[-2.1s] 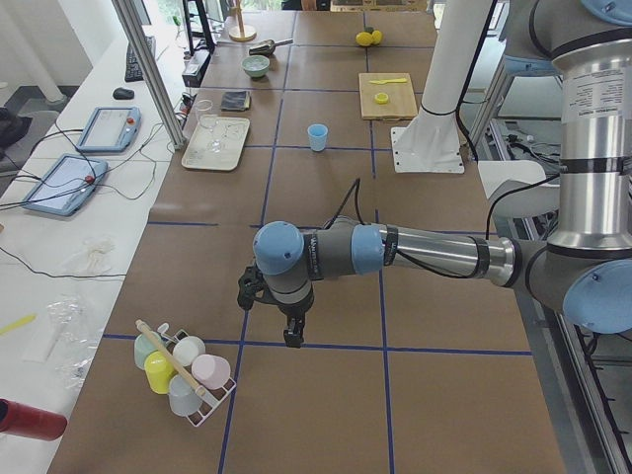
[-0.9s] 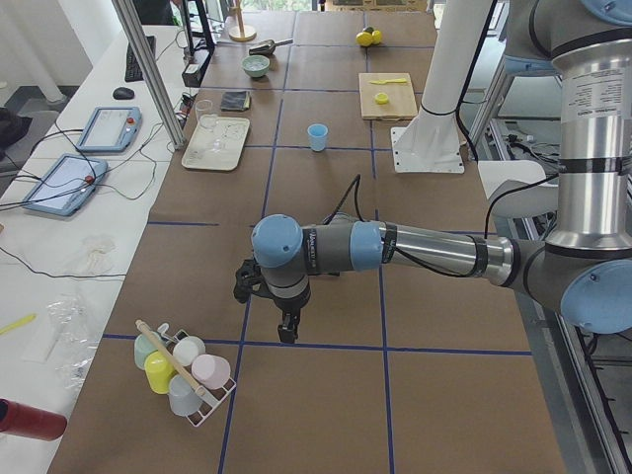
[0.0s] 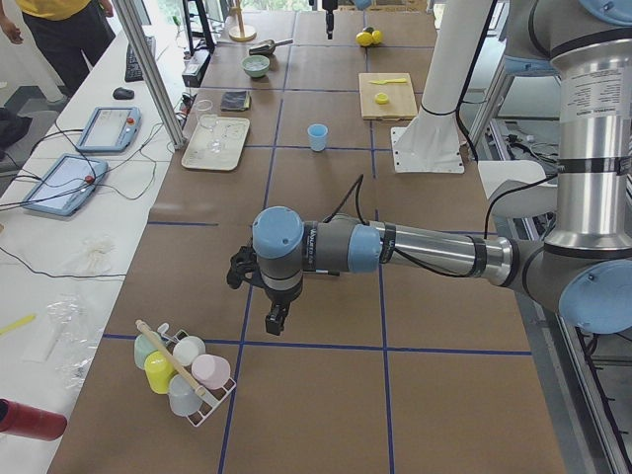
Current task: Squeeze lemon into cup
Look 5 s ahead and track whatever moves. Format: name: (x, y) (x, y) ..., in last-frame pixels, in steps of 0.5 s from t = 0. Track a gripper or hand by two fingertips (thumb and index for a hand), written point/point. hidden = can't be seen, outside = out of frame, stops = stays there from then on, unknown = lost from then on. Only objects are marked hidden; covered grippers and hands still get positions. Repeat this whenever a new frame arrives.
hand on the left: (22, 39)/(19, 43) (36, 55)/(36, 61) (53, 64)/(56, 72) (80, 56)/(83, 63) (78, 32)/(83, 39) (73, 6)/(79, 12) outside outside outside outside outside
hand on the right: (105, 12)/(109, 17) outside outside outside outside (93, 21)/(94, 29) outside outside outside outside outside
robot's right gripper: (330, 43)/(328, 38) (350, 72)/(348, 65) (364, 96)/(363, 87) (371, 103)/(370, 92) (373, 104)/(372, 93) (378, 105)/(377, 94) (379, 107)/(377, 95) (379, 107)/(377, 97) (378, 106)/(377, 98) (378, 102)/(377, 97) (375, 98)/(375, 94)

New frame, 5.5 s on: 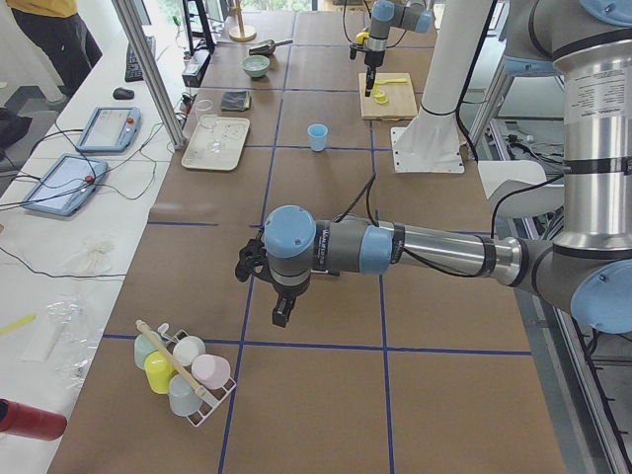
yellow lemon slice: (374, 91) (351, 100) (328, 109) (321, 115) (320, 120) (319, 123) (320, 124) hidden hidden hidden hidden
robot's left gripper: (284, 318)/(298, 284) (286, 318)/(299, 284) (288, 318)/(301, 284) (289, 315)/(302, 281) (291, 313)/(304, 279) (291, 312)/(304, 279) (291, 312)/(304, 279) (290, 311)/(304, 277) (283, 302)/(297, 269) (278, 276)/(293, 247) (280, 263)/(289, 238)
robot's right gripper: (366, 101)/(366, 98) (343, 110)/(344, 107) (318, 119)/(320, 116) (310, 127)/(312, 123) (310, 129)/(313, 125) (311, 130)/(315, 125) (312, 131)/(317, 125) (313, 131)/(318, 124) (308, 116)/(315, 108) (303, 92)/(308, 83) (304, 71)/(308, 62)

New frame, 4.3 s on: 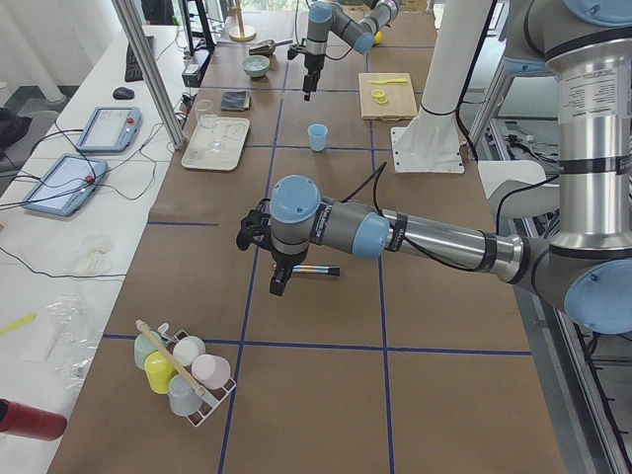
steel muddler with black tip: (307, 269) (307, 269) (307, 269) (307, 269) (307, 269) (307, 269) (307, 267) (304, 220) (302, 173) (304, 140) (307, 110)
robot's left gripper: (279, 289)/(293, 257) (279, 268)/(292, 241) (281, 265)/(287, 243) (282, 275)/(286, 254) (283, 278)/(287, 259) (287, 279)/(291, 262) (289, 275)/(291, 267) (286, 245)/(288, 238) (283, 175)/(287, 169) (297, 117)/(302, 112) (295, 84)/(301, 81)
robot's right gripper: (306, 103)/(312, 95) (302, 81)/(306, 72) (307, 64)/(310, 55) stops

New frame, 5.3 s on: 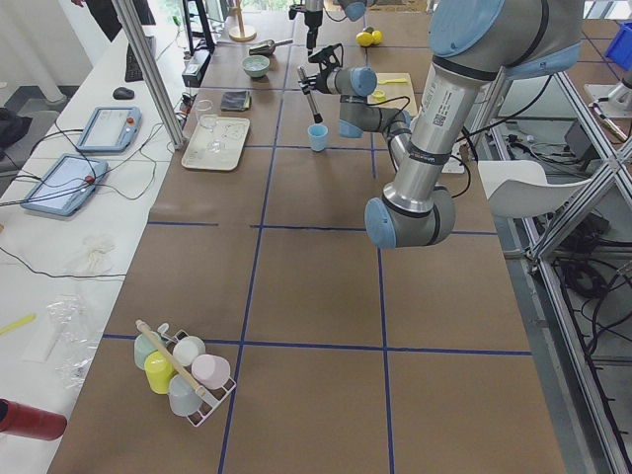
steel muddler with black tip: (309, 95) (311, 99) (313, 103) (312, 111) (311, 120) (311, 120) (312, 107) (305, 113) (294, 125) (284, 137) (288, 169)
hand on the left: outside outside (34, 9)/(36, 16) (28, 16)/(28, 25) (19, 26)/(18, 37) (5, 39)/(8, 44) outside outside outside outside outside
hand on the right: (77, 3)/(81, 7) (89, 7)/(94, 13) (101, 12)/(108, 19) (101, 20)/(108, 28) (95, 30)/(103, 38) (80, 41)/(85, 50) (70, 37)/(76, 44) (69, 35)/(75, 42) (70, 33)/(76, 41) (72, 32)/(77, 40) (78, 31)/(83, 38)
robot's left gripper: (300, 84)/(306, 81) (305, 92)/(310, 88) (303, 94)/(308, 90) (302, 100)/(307, 97) (301, 108)/(306, 104) (302, 109)/(306, 106) (303, 98)/(308, 95) (302, 81)/(307, 79) (283, 83)/(289, 81) (265, 118)/(271, 115) (271, 175)/(274, 169)

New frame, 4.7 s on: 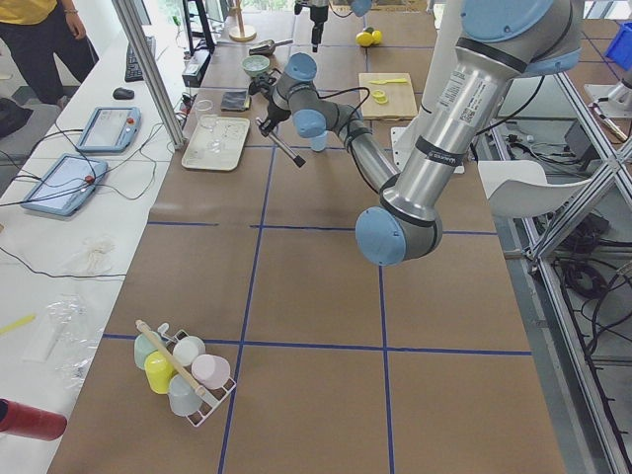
steel muddler with black tip: (280, 142) (293, 186) (305, 230) (308, 247) (308, 255) (309, 257) stops
hand on the left: outside outside (65, 58)/(65, 69) (68, 69)/(69, 80) (71, 83)/(75, 94) (73, 82)/(78, 94) stops
hand on the right: (72, 32)/(77, 39) (82, 30)/(86, 37) (91, 28)/(95, 35) (89, 34)/(94, 41) (82, 43)/(88, 50) outside outside outside outside outside outside
robot's left gripper: (264, 137)/(269, 132) (280, 200)/(282, 194) (291, 241)/(291, 235) (289, 257)/(290, 251) (291, 261)/(292, 254) (291, 263)/(292, 257) (292, 264)/(294, 258) (295, 264)/(296, 258) (294, 267)/(297, 254) (290, 254)/(295, 233) (269, 246)/(278, 222)
robot's right gripper: (314, 56)/(318, 47) (315, 56)/(318, 48) (315, 56)/(318, 48) (315, 56)/(318, 47) (315, 56)/(319, 48) (315, 56)/(318, 48) (315, 56)/(318, 48) (315, 56)/(318, 48) (315, 56)/(318, 48) (315, 55)/(318, 46) (312, 42)/(314, 34)

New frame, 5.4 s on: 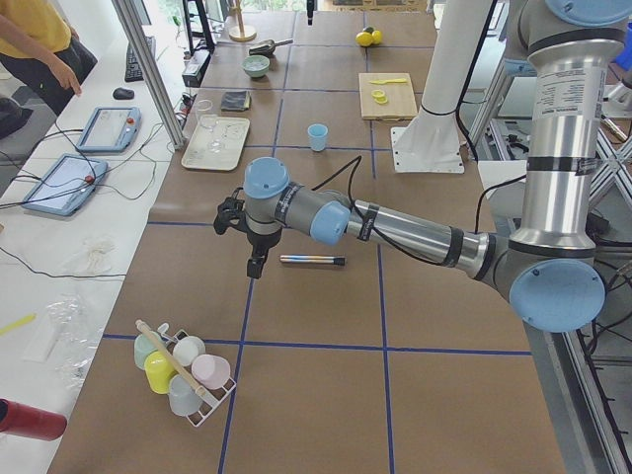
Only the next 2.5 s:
hand on the right: (73, 36)/(78, 40) (81, 39)/(88, 45) (86, 43)/(97, 48) (91, 47)/(104, 50) stops
robot's left gripper: (257, 276)/(268, 247) (260, 313)/(270, 279) (271, 331)/(278, 295) (289, 345)/(294, 309) (287, 347)/(292, 310) (291, 351)/(299, 314)
robot's right gripper: (310, 28)/(310, 21) (313, 16)/(312, 9) (317, 14)/(316, 8) stops

